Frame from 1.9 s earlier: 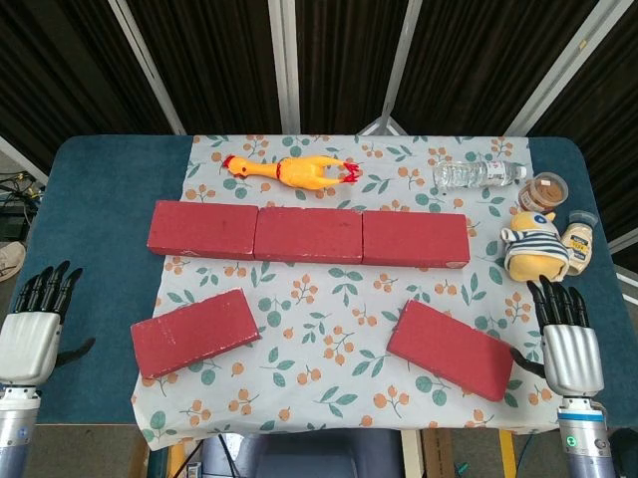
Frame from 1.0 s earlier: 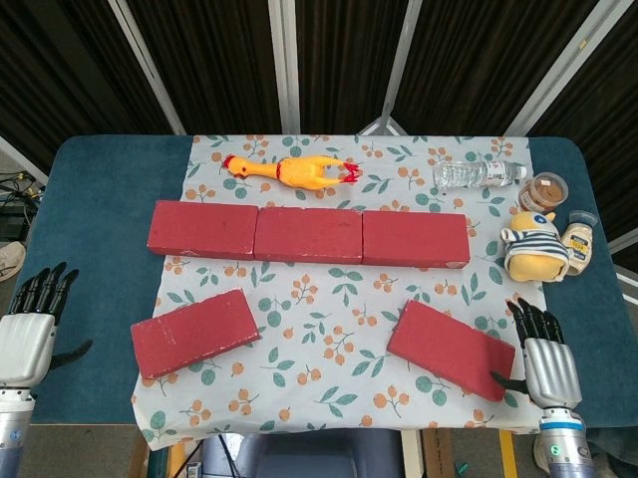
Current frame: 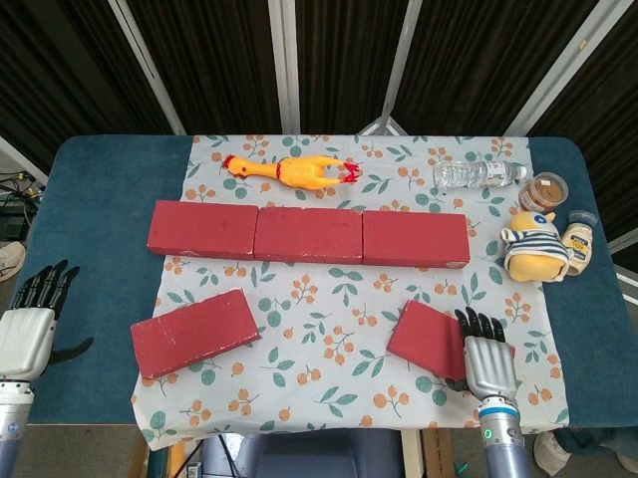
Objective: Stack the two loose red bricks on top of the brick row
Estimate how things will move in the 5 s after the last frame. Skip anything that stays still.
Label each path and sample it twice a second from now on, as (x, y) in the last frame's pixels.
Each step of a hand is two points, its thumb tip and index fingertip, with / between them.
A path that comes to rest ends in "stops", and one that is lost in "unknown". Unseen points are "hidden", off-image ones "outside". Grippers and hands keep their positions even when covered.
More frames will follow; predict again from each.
red brick: (451, 350) (451, 349) (454, 344) (455, 343) (454, 329) (430, 274) (379, 235) (353, 224) (351, 229) (356, 227) (358, 227)
left robot hand: (93, 339)/(79, 267) (90, 338)/(75, 266) (91, 338)/(77, 266) (92, 339)/(79, 267) (92, 339)/(78, 267) (88, 335)/(75, 264) (80, 331)/(62, 261) stops
right robot hand: (446, 380)/(456, 310) (440, 375)/(449, 306) (439, 370)/(452, 304) (445, 369)/(452, 303) (439, 357)/(450, 292) (420, 307)/(421, 237) (374, 264)/(370, 199) (351, 252)/(342, 190) (350, 256)/(337, 196) (354, 254)/(342, 194) (357, 255)/(345, 195)

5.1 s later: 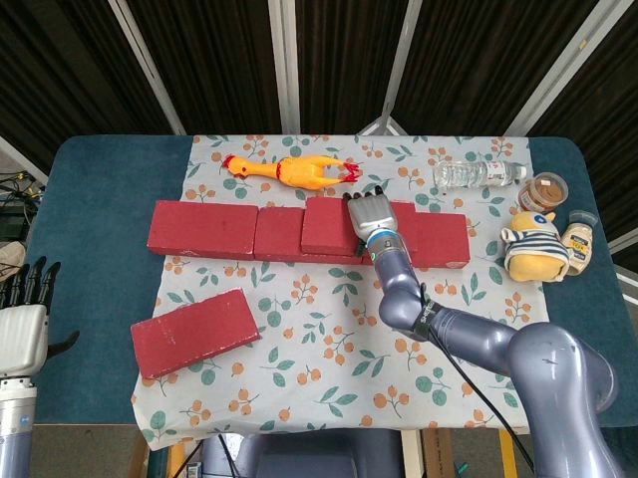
left robot hand: (78, 333)/(59, 263) (79, 333)/(60, 263) (80, 332)/(61, 263) (79, 332)/(60, 263) (79, 332)/(60, 263) (81, 333)/(65, 264) (94, 340)/(82, 270) (114, 350)/(107, 280) (138, 361)/(134, 289) (172, 365)/(174, 294) (198, 362)/(200, 294)
right robot hand: (358, 255)/(345, 195) (359, 257)/(346, 197) (359, 257)/(346, 197) (361, 259)/(348, 196) (362, 259)/(348, 196) (368, 255)/(355, 187) (416, 282)/(410, 207) (469, 329)/(476, 252) (496, 364)/(513, 290) (505, 371)/(526, 296) (510, 366)/(534, 293)

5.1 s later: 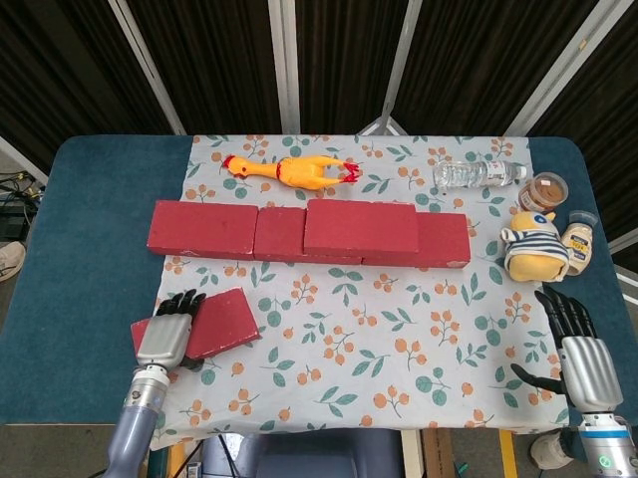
red brick: (195, 333) (195, 333) (195, 331) (194, 324) (196, 309) (200, 263) (218, 222) (233, 208) (232, 212) (238, 219) (244, 220)
left robot hand: (202, 361)/(204, 294) (207, 360)/(210, 295) (205, 357)/(206, 292) (205, 351)/(205, 286) (206, 339)/(209, 275) (205, 295)/(222, 230) (218, 252)/(244, 191) (234, 235)/(260, 180) (232, 238)/(257, 183) (236, 244)/(262, 191) (243, 245)/(269, 193)
right robot hand: (511, 365)/(535, 292) (513, 365)/(538, 291) (513, 363)/(539, 289) (514, 362)/(540, 289) (515, 360)/(541, 288) (518, 355)/(546, 285) (522, 352)/(552, 284) stops

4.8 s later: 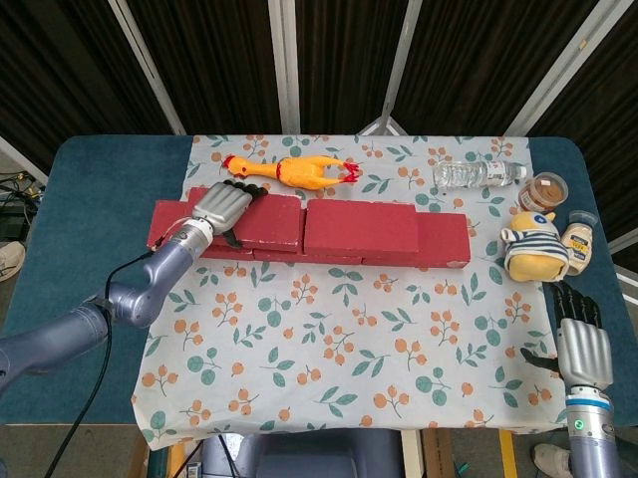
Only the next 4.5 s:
left robot hand: (241, 245)/(267, 192) (245, 246)/(271, 194) (248, 247)/(274, 194) (251, 248)/(276, 195) (251, 249)/(277, 196) (251, 249)/(276, 194) (250, 249)/(275, 193) (250, 251)/(274, 194) (244, 249)/(268, 185) (148, 286)/(151, 215)
right robot hand: (521, 349)/(550, 284) (524, 348)/(555, 283) (526, 347)/(558, 282) (528, 347)/(560, 282) (528, 347)/(562, 282) (530, 346)/(563, 281) (530, 346)/(563, 282) (531, 347)/(565, 282) (530, 348)/(562, 283) (525, 348)/(552, 280)

